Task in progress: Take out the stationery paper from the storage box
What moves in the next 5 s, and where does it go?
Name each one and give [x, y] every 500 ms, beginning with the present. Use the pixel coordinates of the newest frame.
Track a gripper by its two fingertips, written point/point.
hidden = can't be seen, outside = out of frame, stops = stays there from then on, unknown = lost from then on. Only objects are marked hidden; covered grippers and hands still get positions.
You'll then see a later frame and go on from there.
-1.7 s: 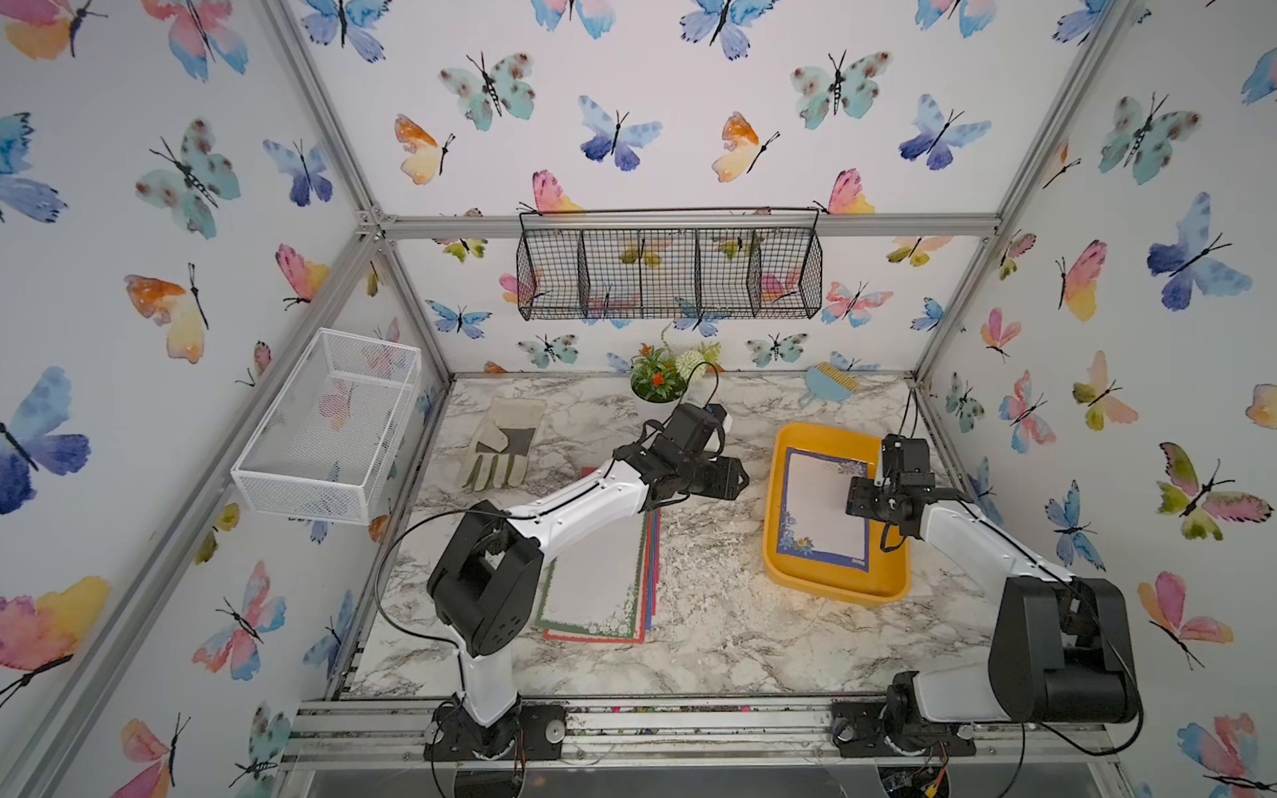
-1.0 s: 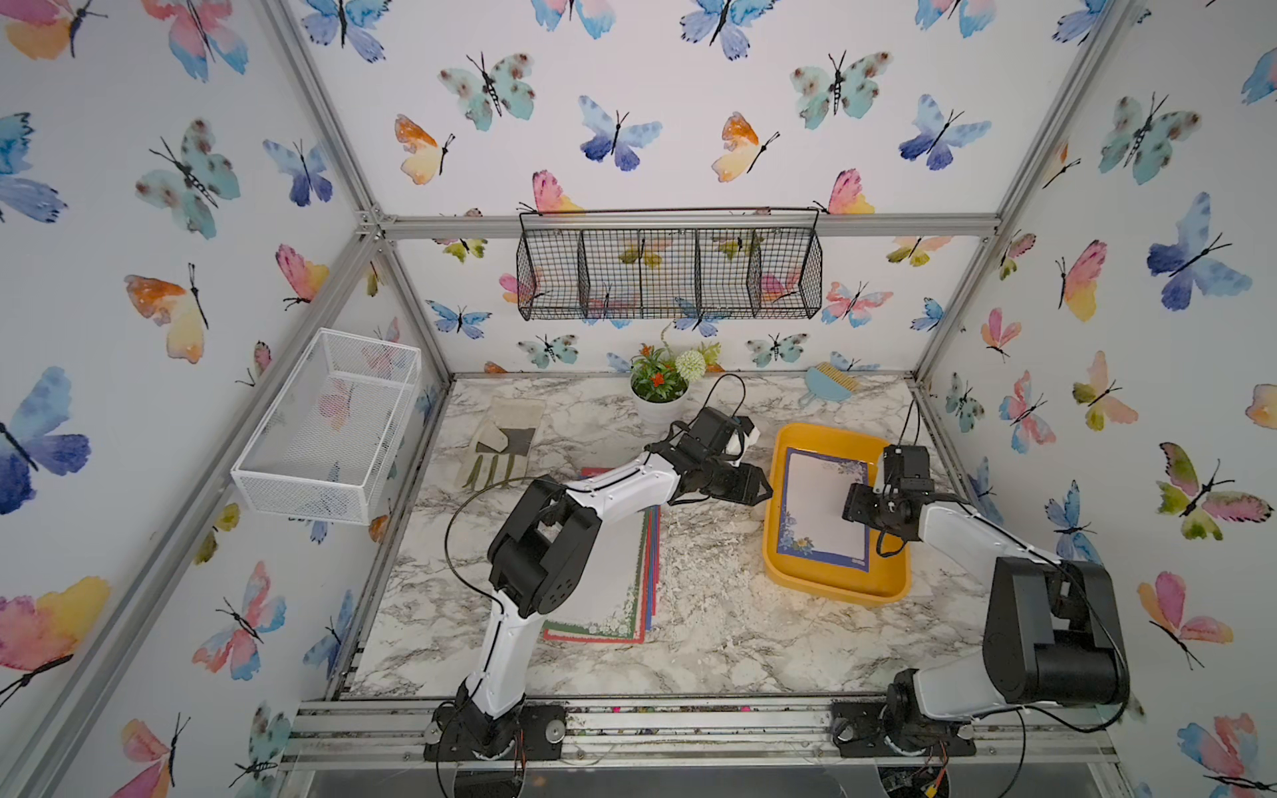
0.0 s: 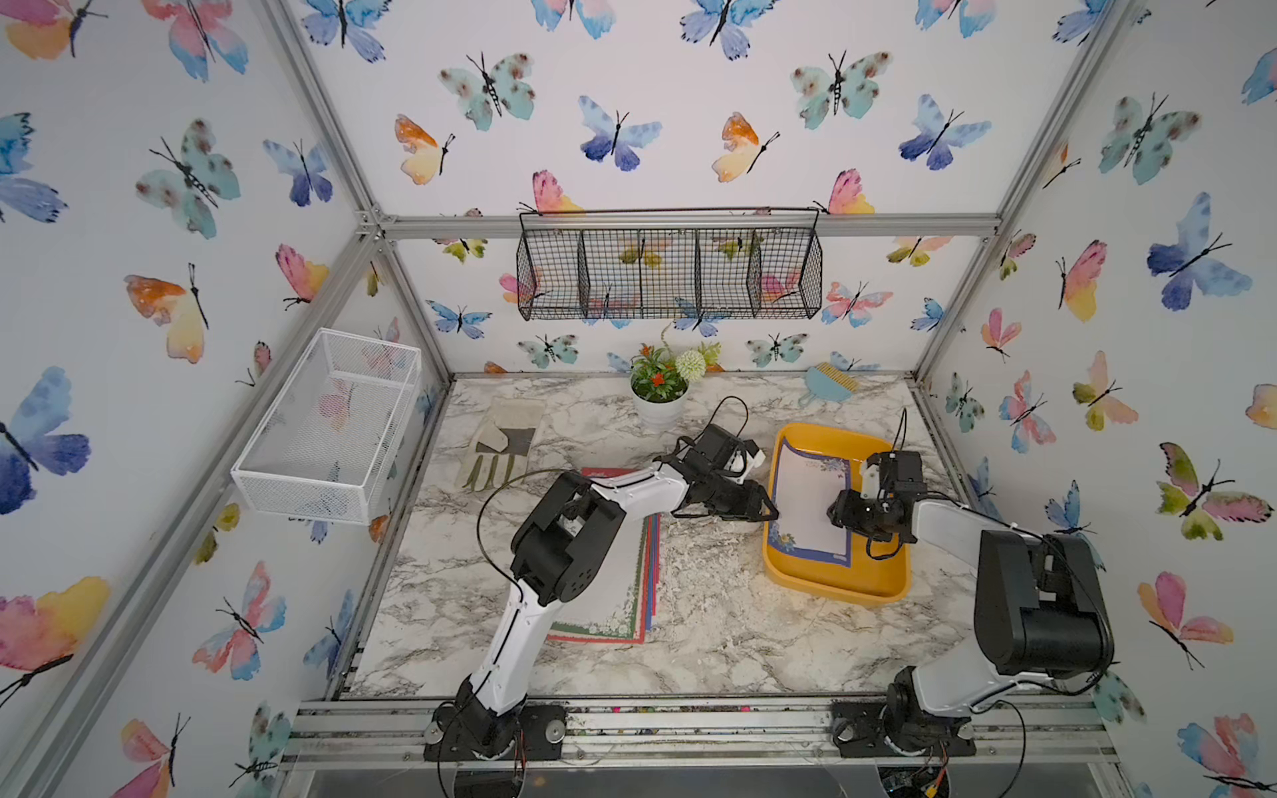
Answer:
blue-bordered stationery paper: [810, 503] [805, 502] [800, 501] [801, 499] [805, 499] [825, 484] [878, 450] [914, 373] [800, 355] [682, 349] [668, 343]
robot's left gripper: [762, 515]/[776, 515] [767, 514]/[777, 514] [768, 515]/[778, 514] [767, 514]/[779, 514] [760, 513]/[779, 513] [747, 497]/[769, 497] [741, 457]/[763, 461] [690, 370]/[714, 378] [585, 361]/[607, 362] [611, 362]/[630, 382] [630, 367]/[639, 397]
robot's right gripper: [827, 511]/[848, 520] [820, 505]/[834, 513] [810, 501]/[821, 510] [811, 503]/[820, 512] [823, 513]/[823, 513] [850, 496]/[851, 497] [887, 463]/[887, 463] [919, 393]/[920, 393] [796, 367]/[796, 366] [721, 367]/[721, 367] [720, 378]/[720, 377]

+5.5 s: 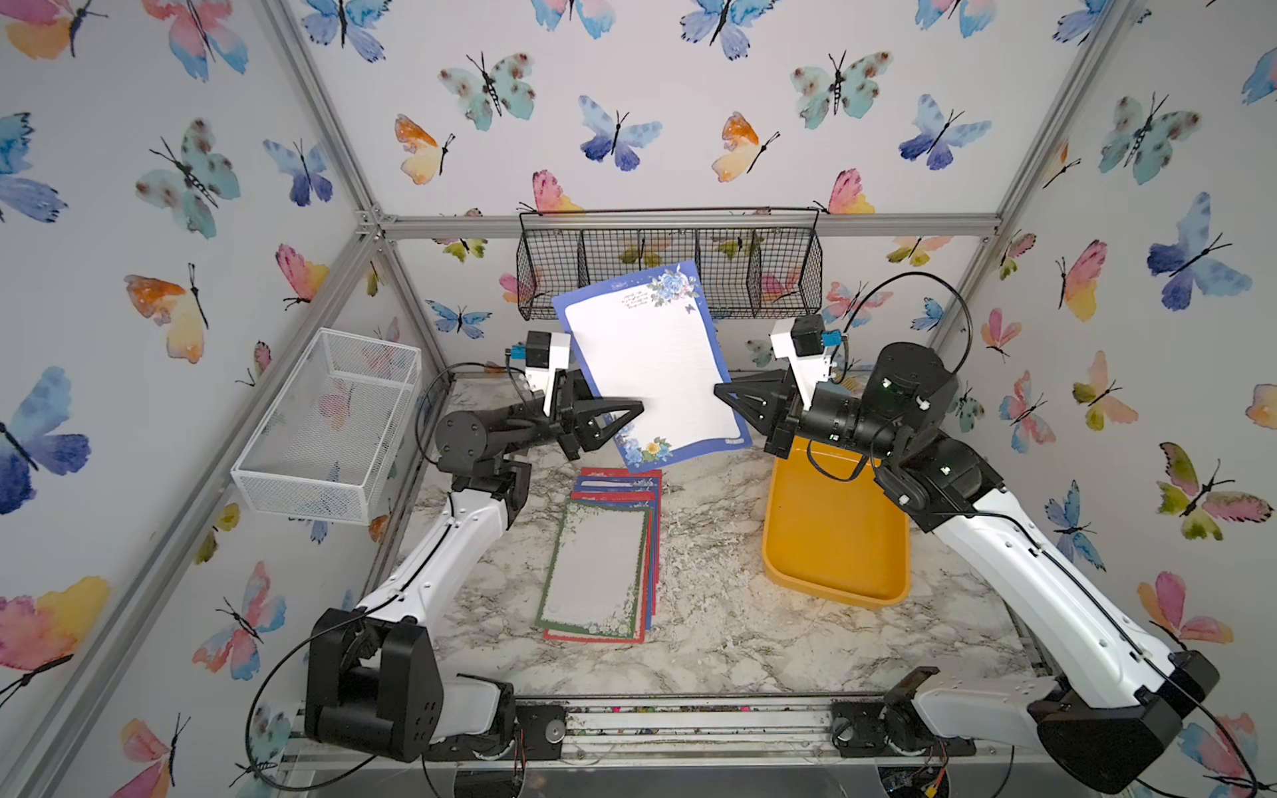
blue-bordered stationery paper: [652, 363] [650, 368] [652, 363] [635, 432] [618, 500] [601, 569] stops
robot's left gripper: [638, 383]/[640, 401] [636, 389]/[636, 389] [640, 378]/[640, 378] [632, 439]/[633, 439] [618, 529]/[618, 529] [599, 552]/[599, 552] [583, 563]/[584, 562] [562, 569]/[589, 558] [530, 540]/[569, 532] [549, 469]/[591, 474] [508, 491]/[555, 496]
robot's right gripper: [713, 388]/[713, 387] [717, 394]/[718, 392] [736, 397]/[753, 371] [735, 406]/[756, 383] [721, 436]/[739, 416] [719, 450]/[735, 430] [723, 457]/[740, 436] [725, 452]/[745, 432] [751, 434]/[785, 421] [811, 455]/[854, 452] [832, 500]/[873, 500]

